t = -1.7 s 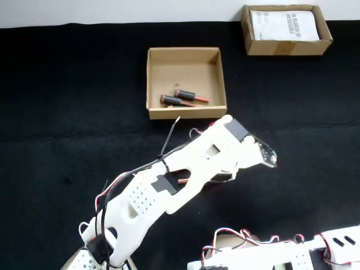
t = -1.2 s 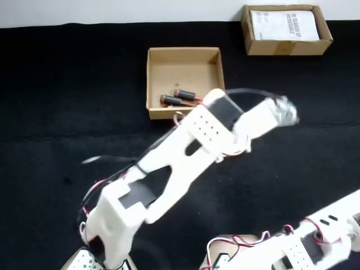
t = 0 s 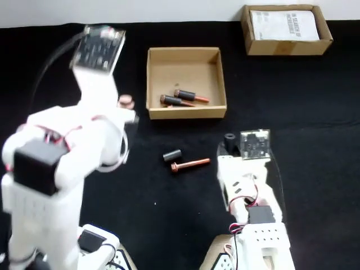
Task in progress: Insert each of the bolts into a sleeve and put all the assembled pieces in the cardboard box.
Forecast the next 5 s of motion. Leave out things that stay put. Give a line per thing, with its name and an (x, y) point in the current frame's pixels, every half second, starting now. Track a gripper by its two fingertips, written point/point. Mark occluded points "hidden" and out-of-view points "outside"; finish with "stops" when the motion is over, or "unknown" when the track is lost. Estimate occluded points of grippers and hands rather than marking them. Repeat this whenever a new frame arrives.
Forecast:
copper bolt: (130, 115) (148, 123) (172, 128) (191, 130) (190, 130) (190, 130) (197, 130) (216, 129) (234, 125) (222, 80) hidden
black sleeve: (229, 143) (197, 151) (184, 155) (194, 153) (193, 152) (193, 150) (200, 146) (218, 135) (235, 123) (222, 78) hidden
left gripper: (123, 109)/(133, 111) (139, 115)/(151, 117) (162, 119)/(175, 121) (183, 120)/(196, 123) (183, 120)/(195, 123) (182, 120)/(195, 123) (174, 128)/(185, 131) (155, 147)/(162, 149) (134, 163)/(139, 165) (112, 148)/(118, 149) (101, 143)/(107, 145)
right gripper: (222, 142)/(236, 142) (189, 151)/(203, 148) (176, 155)/(189, 150) (185, 153)/(198, 147) (185, 152)/(197, 147) (185, 151)/(197, 146) (192, 145)/(205, 141) (209, 132)/(225, 129) (226, 116)/(244, 116) (216, 77)/(229, 76) (199, 74)/(207, 68)

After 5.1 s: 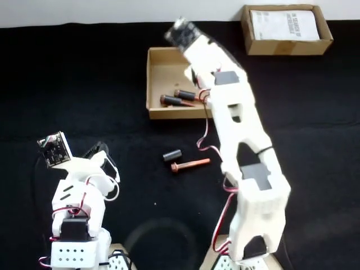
right gripper: (196, 78)/(203, 71) (197, 105)/(203, 96) (194, 97)/(203, 86) (185, 127)/(192, 112) (175, 156)/(181, 139) (174, 160)/(178, 144) (174, 163)/(175, 147) (174, 163)/(173, 148) (173, 162)/(171, 147) (172, 159)/(170, 148) (171, 145)/(168, 135)

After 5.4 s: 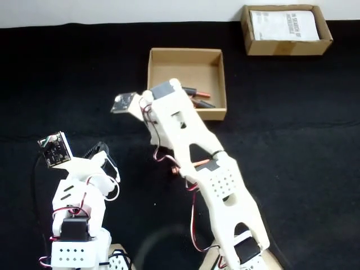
copper bolt: (190, 166) (190, 166) (190, 166) (190, 166) (190, 166) (190, 166) (192, 168) (194, 169) (195, 170) (196, 165) (198, 157)
left gripper: (100, 142)/(105, 145) (100, 142)/(105, 145) (108, 145)/(114, 147) (126, 141)/(133, 143) (146, 138)/(154, 139) (159, 149)/(171, 150) (171, 161)/(186, 161) (175, 166)/(190, 166) (179, 171)/(193, 172) (183, 165)/(195, 165) (186, 153)/(196, 151)
right gripper: (170, 145)/(167, 135) (168, 120)/(167, 110) (171, 77)/(179, 69) (191, 85)/(201, 79) (220, 102)/(232, 98) (255, 121)/(268, 119) (266, 147)/(279, 147) (263, 151)/(276, 151) (259, 154)/(273, 154) stops

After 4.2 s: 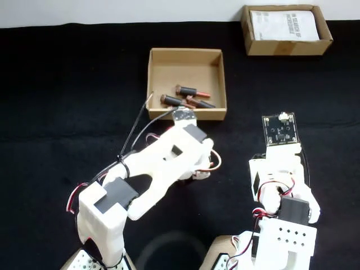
copper bolt: (196, 170) (197, 162) (198, 154) (198, 147) (195, 147) (191, 147) (191, 136) (182, 131) (156, 137) (140, 145) (174, 120)
black sleeve: hidden hidden hidden hidden hidden hidden hidden (248, 143) (241, 151) (238, 153) (232, 154)
left gripper: (181, 173)/(195, 174) (184, 160)/(196, 160) (187, 148)/(197, 146) (189, 138)/(197, 135) (186, 138)/(194, 135) (183, 139)/(191, 136) (185, 125)/(194, 124) (176, 114)/(188, 115) (151, 113)/(167, 118) (134, 123)/(150, 129) (168, 100)/(183, 108)
right gripper: (258, 155)/(272, 155) (258, 155)/(272, 155) (258, 155)/(272, 155) (258, 155)/(272, 155) (258, 154)/(272, 154) (259, 153)/(272, 153) (248, 139)/(265, 140) (238, 133)/(256, 134) (231, 142)/(248, 142) (229, 144)/(245, 143) (223, 146)/(239, 145)

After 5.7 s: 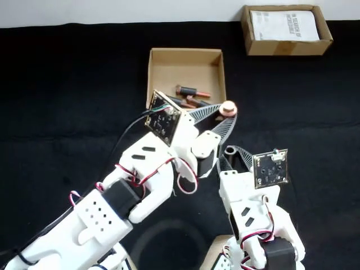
copper bolt: (223, 127) (231, 136) (234, 134) (232, 140) (227, 152) (224, 159) (229, 139) hidden hidden hidden hidden
black sleeve: (230, 156) (230, 156) (231, 156) (231, 156) (227, 158) (224, 155) (229, 135) hidden hidden hidden hidden
left gripper: (222, 105)/(235, 115) (229, 117)/(242, 127) (233, 115)/(245, 124) (231, 122)/(243, 132) (212, 135)/(229, 147) (185, 146)/(205, 158) (131, 146)/(140, 150) (100, 152)/(106, 153) (91, 153)/(97, 154) stops
right gripper: (222, 149)/(237, 147) (222, 149)/(237, 147) (223, 149)/(238, 147) (222, 150)/(238, 148) (218, 150)/(234, 148) (215, 147)/(232, 144) (218, 125)/(237, 123) (209, 108)/(224, 102) (199, 98)/(209, 88) (197, 97)/(205, 85) (195, 96)/(203, 81)

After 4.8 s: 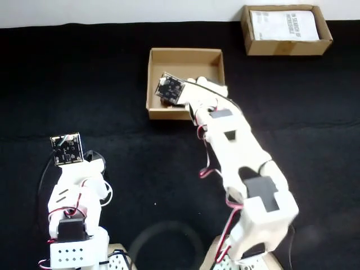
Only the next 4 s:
left gripper: (89, 151)/(94, 152) (89, 151)/(94, 152) (89, 151)/(94, 152) (90, 154)/(96, 156) (91, 164)/(96, 165) (89, 189)/(94, 189) stops
right gripper: (196, 99)/(203, 87) (192, 92)/(204, 71) (202, 76)/(216, 67) (216, 120)/(226, 116) (232, 171)/(238, 170) (251, 190)/(257, 190) (252, 196)/(257, 197) stops

